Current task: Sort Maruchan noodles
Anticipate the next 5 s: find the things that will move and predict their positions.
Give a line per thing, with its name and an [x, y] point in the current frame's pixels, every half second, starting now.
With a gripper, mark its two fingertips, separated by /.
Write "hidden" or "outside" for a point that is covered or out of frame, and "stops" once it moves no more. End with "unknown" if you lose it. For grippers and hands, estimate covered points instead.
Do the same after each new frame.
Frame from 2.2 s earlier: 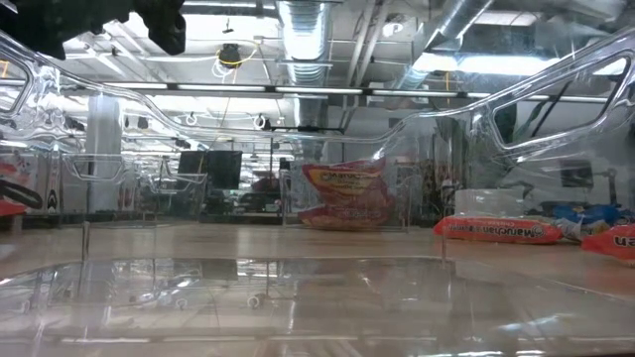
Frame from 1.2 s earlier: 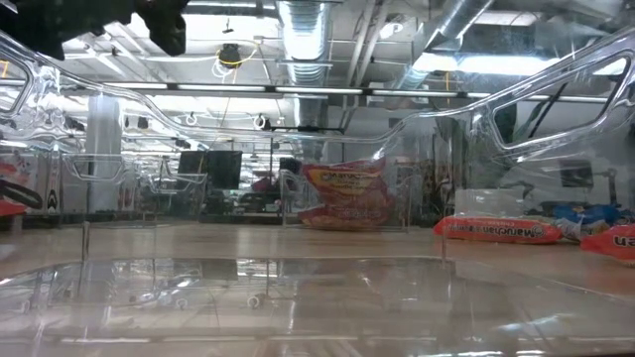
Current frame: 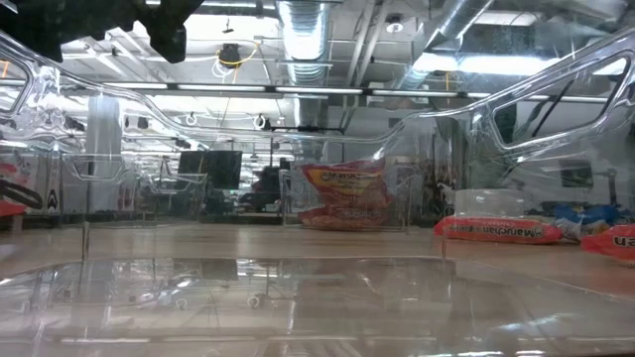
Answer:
orange Maruchan ramen packet: [620, 243] [620, 243] [620, 243] [620, 243] [620, 243] [620, 243] [620, 243] [619, 243] [617, 242] [612, 243] [594, 246]

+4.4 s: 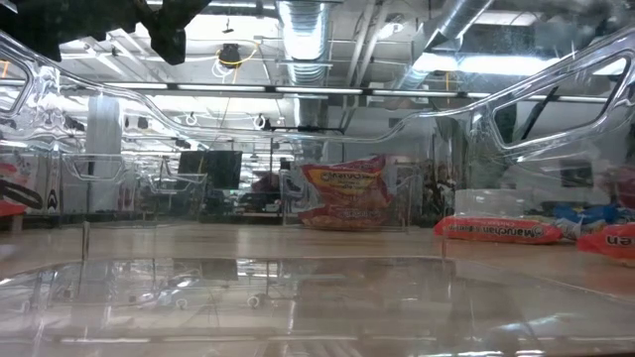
pink Maruchan ramen packet: hidden hidden [625, 114] [558, 52] [430, 80] [405, 107] [406, 135] [400, 171] [396, 191] stops
orange Maruchan ramen packet: [616, 242] [598, 245] [579, 249] stops
pink Maruchan ramen packet: [346, 184] [346, 184] [346, 184] [346, 184] [346, 184] [346, 184] [346, 184] [352, 186] [360, 182] stops
robot's left gripper: outside outside outside outside outside outside outside outside outside [211, 7]/outside [211, 14]/outside
robot's right gripper: outside outside outside outside [398, 44]/[398, 44] [394, 69]/[394, 69] [391, 106]/[391, 106] [376, 134]/[376, 134] [371, 136]/[374, 135] [378, 109]/[388, 107] [407, 34]/[416, 36]

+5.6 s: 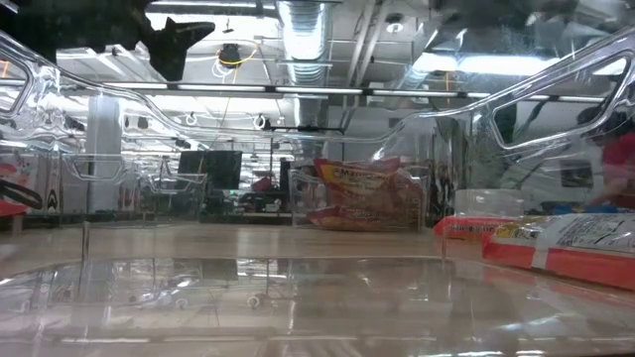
orange Maruchan ramen packet: [6, 208] [6, 208] [6, 208] [6, 208] [8, 219] [13, 233] [12, 204] [60, 170] [120, 136] [156, 141] [154, 186]
robot's left gripper: [212, 21]/outside [211, 35]/outside [37, 115]/outside [19, 174]/outside [19, 207]/outside [9, 216]/outside outside [131, 48]/[131, 47] [186, 43]/[186, 43] [175, 117]/[175, 117] [161, 149]/[161, 149]
robot's right gripper: [432, 9]/[435, 29] outside outside/[421, 16] outside/[422, 22] [425, 3]/[423, 26] [425, 5]/[424, 27] [425, 5]/[424, 27] [427, 11]/[425, 32] stops

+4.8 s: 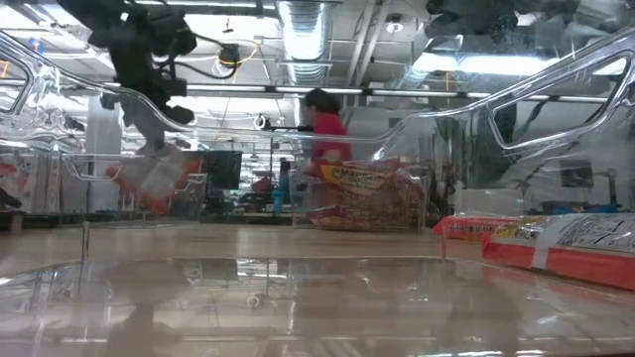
orange Maruchan ramen packet: [156, 178] [152, 198] [154, 209] stops
orange Maruchan ramen packet: [497, 230] [497, 230] [497, 230] [497, 230] [497, 230] [497, 230] [495, 208] [493, 185] [536, 191] [556, 213] [552, 214]
robot's left gripper: [163, 144]/[163, 144] [161, 145]/[165, 147] [194, 109]/[208, 104] [212, 58]/[204, 33] [186, 13]/outside [183, 5]/outside stops
robot's right gripper: [427, 11]/[425, 32] [427, 10]/[426, 32] [427, 10]/[426, 32] [421, 16]/[423, 38] [478, 132]/[490, 136] [508, 225]/[519, 210] [513, 237]/[518, 228] [501, 145]/[501, 145] [423, 65]/[424, 65] [524, 98]/[524, 104] outside/[612, 166]

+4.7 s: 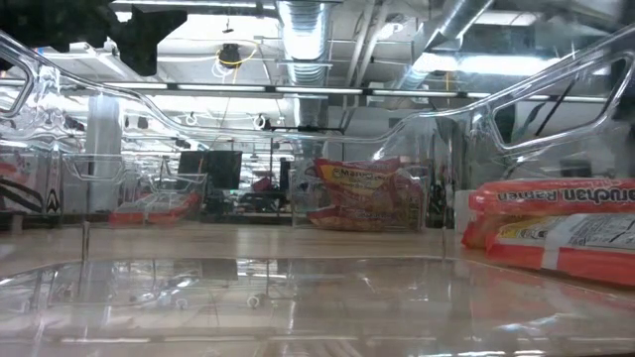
orange Maruchan ramen packet: [556, 213] [549, 215] [499, 176] [438, 127] [377, 78] [264, 38] [218, 69] [184, 106] [159, 147] [134, 189] [124, 205]
robot's left gripper: [184, 10]/outside [184, 9]/outside [183, 9]/outside [183, 8]/outside [183, 8]/outside outside outside outside outside outside outside
robot's right gripper: outside/[613, 124] outside/[597, 200] [597, 216]/[590, 210] [535, 97]/[535, 97] [407, 37]/[407, 37] [299, 11]/[299, 11] [249, 42]/[249, 42] [203, 68]/[203, 68] [174, 112]/[179, 113] [175, 85]/[194, 92] [224, 96]/[236, 99]

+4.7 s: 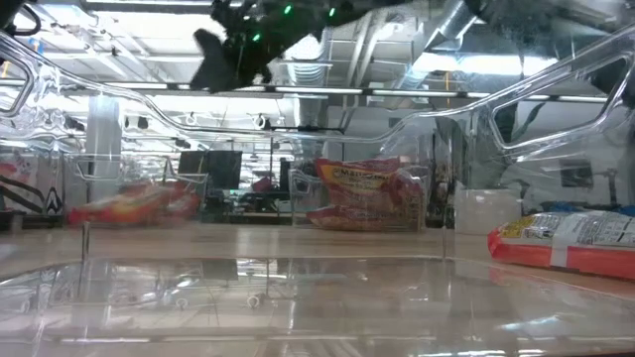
orange Maruchan ramen packet: [575, 243] [575, 243] [575, 243] [575, 243] [575, 243] [575, 243] [576, 243] [577, 241] [578, 239] [526, 152] [371, 43]
robot's left gripper: outside outside outside outside outside [172, 1]/outside [171, 5]/outside [174, 8]/outside [170, 3]/outside outside [171, 7]/outside
robot's right gripper: [194, 85]/[211, 89] [234, 101]/[243, 103] [313, 37]/[317, 46] [411, 16]/[412, 30] outside/[458, 37] outside/[633, 138] outside outside outside [597, 89]/[597, 89] [410, 37]/[410, 37]

